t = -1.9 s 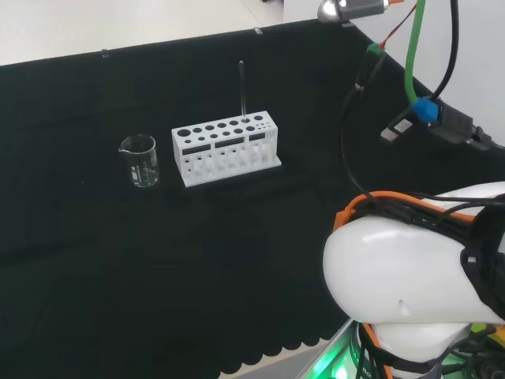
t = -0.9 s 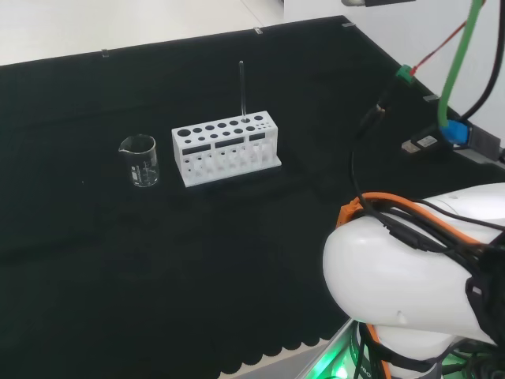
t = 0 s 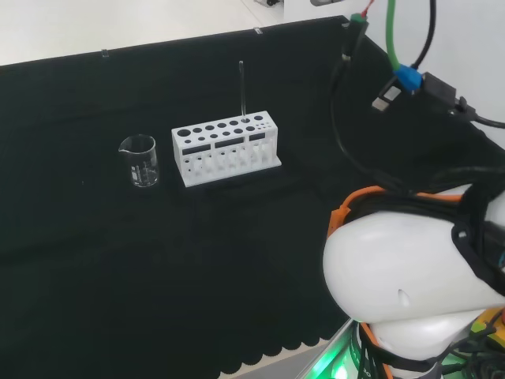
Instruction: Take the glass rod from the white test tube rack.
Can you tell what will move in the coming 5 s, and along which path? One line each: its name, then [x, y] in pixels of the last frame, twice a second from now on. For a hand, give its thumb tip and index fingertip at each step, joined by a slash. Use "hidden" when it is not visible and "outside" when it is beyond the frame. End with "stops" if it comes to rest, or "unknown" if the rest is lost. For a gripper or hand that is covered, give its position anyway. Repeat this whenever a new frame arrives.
five-fingered robot hand: outside outside outside outside outside [233, 9]/[237, 1] [233, 26]/[239, 11] [233, 44]/[238, 29] [233, 56]/[238, 41] [234, 64]/[238, 49] [233, 70]/[237, 56]

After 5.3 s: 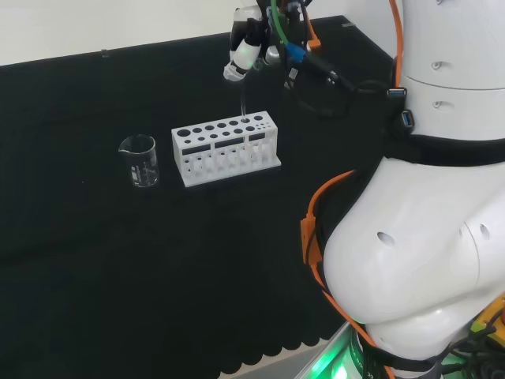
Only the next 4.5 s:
clear glass rod: [244, 108] [244, 108] [244, 108] [244, 108] [244, 103] [246, 99] [246, 91] [243, 78] [238, 65] [235, 60]
five-fingered robot hand: [232, 74]/[237, 61] [235, 76]/[237, 64] [237, 78]/[237, 67] [240, 80]/[238, 69] [243, 72]/[239, 62] [247, 67]/[242, 56] [247, 58]/[242, 47] [244, 45]/[239, 34] [239, 30]/[233, 19] [235, 24]/[230, 13]

